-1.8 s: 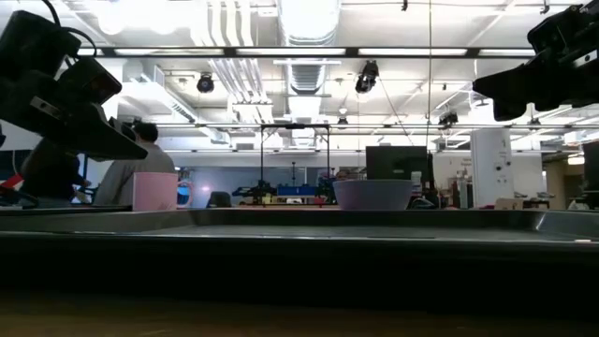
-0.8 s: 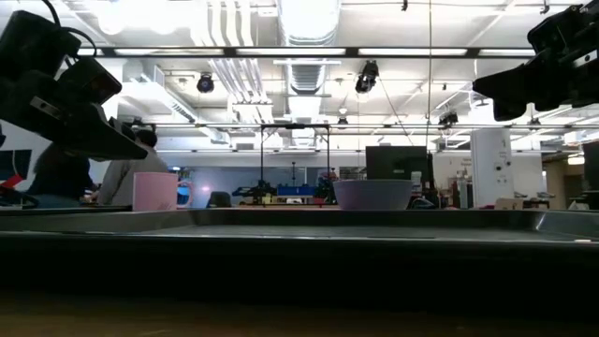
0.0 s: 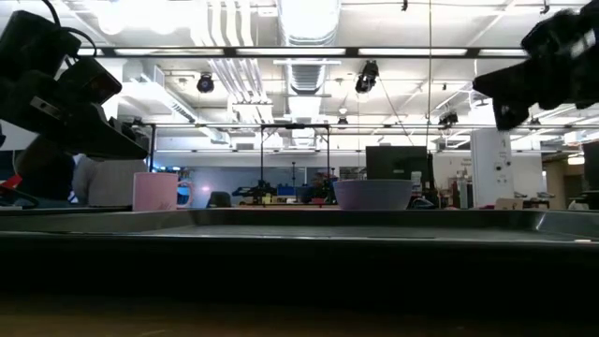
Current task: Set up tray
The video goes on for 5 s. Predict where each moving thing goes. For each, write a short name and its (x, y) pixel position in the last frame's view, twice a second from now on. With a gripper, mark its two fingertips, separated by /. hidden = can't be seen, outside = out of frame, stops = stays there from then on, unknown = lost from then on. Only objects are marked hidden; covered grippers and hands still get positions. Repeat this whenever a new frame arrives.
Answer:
robot's left gripper: (139, 166)/(139, 166) (139, 166)/(139, 166) (159, 130)/(159, 130) (182, 73)/(182, 73) (189, 59)/(189, 59) (192, 57)/(192, 54) (198, 63)/(202, 45) (150, 63)/(159, 54) (152, 69)/(163, 61) (151, 82)/(162, 75) (154, 111)/(163, 107)
robot's right gripper: (474, 82)/(473, 83) (465, 48)/(464, 50) (460, 40)/(460, 41) (452, 66)/(452, 67) (448, 46)/(448, 47) (417, 54)/(419, 60) (411, 75)/(425, 88) (371, 99)/(385, 108) (339, 98)/(351, 105) (358, 111)/(370, 117) (400, 131)/(414, 134)

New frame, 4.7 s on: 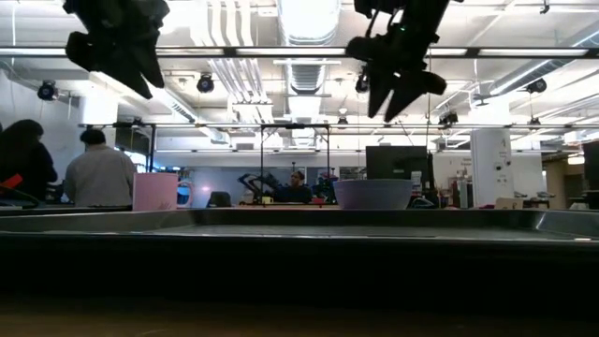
dark metal tray: (342, 249) (342, 249) (342, 249) (342, 249) (339, 249) (327, 247) (326, 247) (319, 246) (318, 245) (308, 244) (305, 241)
robot's left gripper: (152, 95)/(162, 89) (156, 121)/(165, 118) (157, 153)/(163, 152) (152, 192)/(160, 188) (150, 198)/(158, 193) (154, 193)/(163, 187) (192, 154)/(200, 151) (233, 90)/(239, 87) (226, 96)/(232, 94) (222, 99)/(228, 98) (221, 100)/(227, 99)
robot's right gripper: (373, 119)/(386, 123) (421, 146)/(434, 149) (464, 185)/(470, 186) (467, 210)/(466, 207) (446, 223)/(444, 216) (408, 190)/(411, 183) (321, 160)/(339, 173) (309, 200)/(328, 213) (317, 204)/(335, 217) (307, 204)/(323, 216) (315, 208)/(325, 215)

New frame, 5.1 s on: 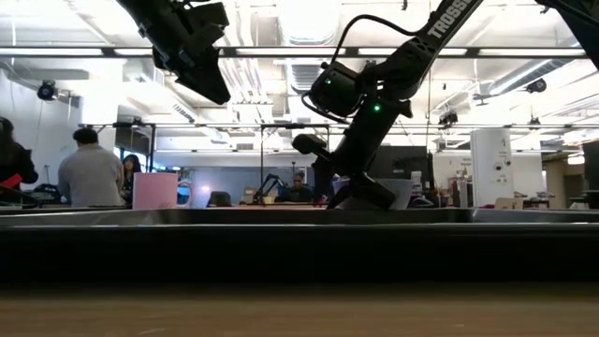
pink mug: (158, 193) (158, 193) (158, 193) (158, 193) (158, 193) (154, 189) (160, 164) (182, 131) (192, 137) (191, 164) (189, 173)
robot's left gripper: (221, 100)/(227, 99) (202, 112)/(208, 112) (168, 128)/(179, 131) (158, 157)/(169, 161) (155, 175)/(164, 182) (159, 173)/(160, 175) (160, 153)/(160, 153) (192, 86)/(192, 86) (198, 119)/(198, 119) (203, 135)/(203, 135) (196, 155)/(197, 154)
robot's right gripper: (317, 209)/(325, 215) (317, 211)/(325, 216) (302, 174)/(322, 185) (300, 123)/(326, 145) (302, 98)/(326, 123) (304, 99)/(324, 120) (305, 96)/(323, 115) (311, 80)/(328, 98) (318, 88)/(336, 107) (325, 94)/(340, 112) (333, 129)/(358, 147)

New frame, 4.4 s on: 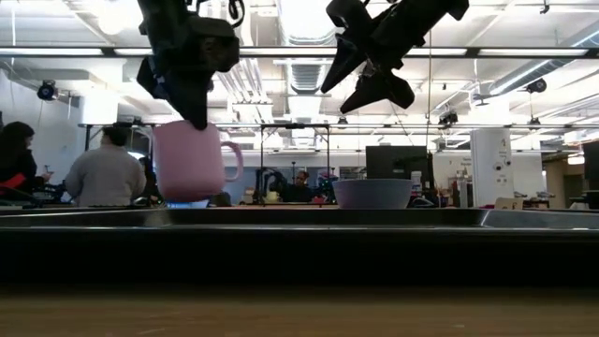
dark metal tray: (311, 243) (311, 243) (311, 243) (309, 242) (305, 239) (300, 237) (298, 235) (299, 240) stops
pink mug: (192, 162) (190, 171) (188, 181) (184, 186) (180, 186) stops
red plate: (279, 210) (279, 210) (279, 210) (277, 210) (272, 210) (267, 210) (264, 210) (267, 204) (280, 187) (297, 134) (339, 103)
robot's left gripper: (202, 129)/(202, 129) (197, 158)/(197, 158) (197, 115)/(203, 111) (195, 49)/(202, 39) (192, 40)/(198, 30) (189, 44)/(195, 35) (189, 45)/(195, 36) (189, 45)/(195, 36) (189, 45)/(195, 36) (192, 43)/(198, 34) (200, 43)/(206, 33)
robot's right gripper: (324, 93)/(339, 111) (334, 119)/(357, 137) (316, 157)/(345, 176) (307, 193)/(332, 210) (295, 204)/(317, 219) (299, 211)/(316, 223) (306, 217)/(312, 221) (311, 208)/(312, 208) (320, 161)/(320, 161) (349, 100)/(350, 100) (427, 59)/(428, 59)

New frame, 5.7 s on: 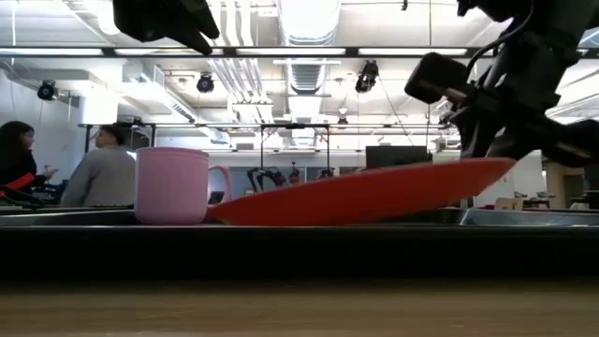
red plate: (360, 194) (354, 204) (348, 215) stops
blue bowl: (373, 195) (373, 195) (373, 195) (373, 195) (373, 195) (371, 190) (366, 165) (360, 141) (354, 152) (346, 173) (346, 173)
robot's left gripper: (210, 51)/(216, 41) (210, 51)/(217, 41) (212, 49)/(219, 39) (213, 48)/(220, 37) (212, 48)/(220, 37) (211, 49)/(219, 38) (209, 51)/(216, 41) (207, 35)/(214, 22) (186, 4)/outside (183, 4)/outside (181, 7)/outside
robot's right gripper: (464, 194)/(468, 196) (407, 137)/(435, 157) (373, 128)/(380, 128) (364, 173)/(369, 168) (367, 191)/(370, 185) (370, 188)/(370, 188) (376, 104)/(376, 104) (410, 111)/(410, 112) (385, 139)/(383, 140) (370, 67)/(351, 83) (464, 69)/(444, 84)

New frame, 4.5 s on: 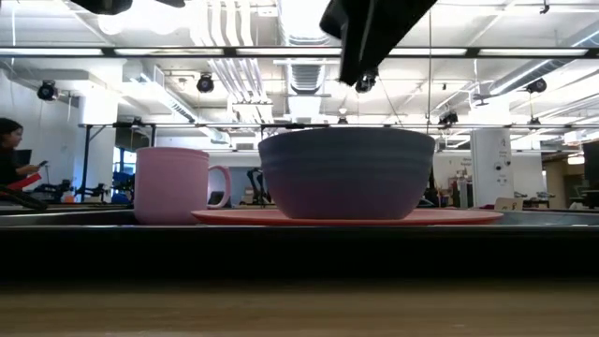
red plate: (347, 217) (347, 217) (347, 217) (339, 217) (305, 218) (271, 218) stops
blue bowl: (346, 173) (346, 173) (346, 173) (340, 173) (310, 172) (279, 171) stops
robot's left gripper: (183, 4)/outside (181, 7)/outside (181, 7)/outside (181, 7)/outside (181, 8)/outside (180, 12)/outside (180, 13)/outside (179, 14)/outside (180, 14)/outside (180, 15)/outside (176, 21)/(181, 7)
robot's right gripper: (370, 67)/(351, 83) (464, 69)/(444, 84) (520, 189)/(497, 187) (507, 224)/(487, 220) (460, 215)/(441, 212) (445, 182)/(425, 182) (479, 211)/(457, 207) (447, 212)/(427, 209) (431, 208)/(415, 206) (426, 165)/(431, 173) (485, 153)/(506, 157)

